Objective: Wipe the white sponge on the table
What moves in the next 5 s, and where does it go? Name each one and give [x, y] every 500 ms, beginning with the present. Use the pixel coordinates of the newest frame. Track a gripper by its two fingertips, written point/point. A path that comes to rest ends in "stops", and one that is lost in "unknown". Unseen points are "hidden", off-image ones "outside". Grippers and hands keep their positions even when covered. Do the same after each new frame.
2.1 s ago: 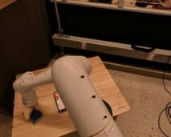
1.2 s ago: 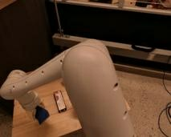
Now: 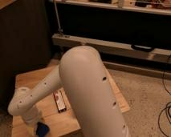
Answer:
blue sponge: [42, 130] [38, 122] [35, 114] [39, 119] [42, 125] [46, 130] [33, 125] [38, 117] [46, 115] [57, 120] [47, 127]
robot's right gripper: [38, 131]/[42, 124] [24, 124]/[28, 117] [29, 114]/[34, 108] [45, 115]/[49, 110] [51, 124]/[56, 119] [41, 130]/[45, 124] [23, 125]/[28, 119] [27, 114]/[32, 108] [43, 112]/[48, 108] [52, 117]/[57, 112] [42, 128]/[47, 123]

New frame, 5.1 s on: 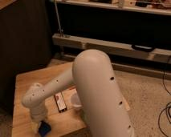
blue sponge: [44, 129] [35, 122] [40, 115] [52, 111] [57, 114] [52, 122] [43, 125] [37, 121] [45, 116] [51, 113] [49, 124]
robot's right gripper: [40, 128]/[45, 123] [27, 123]/[32, 118] [33, 112]/[38, 107] [48, 110]/[53, 106] [53, 110]/[58, 106] [48, 122]/[53, 117] [38, 125]/[43, 119] [30, 120]/[34, 115] [38, 111]/[43, 106] [48, 111]/[53, 107] [46, 122]/[51, 117]

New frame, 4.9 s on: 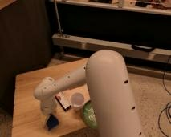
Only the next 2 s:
blue sponge: [52, 122] [39, 132] [35, 123] [31, 115] [28, 110]
robot's right gripper: [47, 120]/[52, 115] [33, 132]/[39, 126] [19, 129]/[24, 123] [15, 115]/[20, 110] [30, 109]/[35, 104]

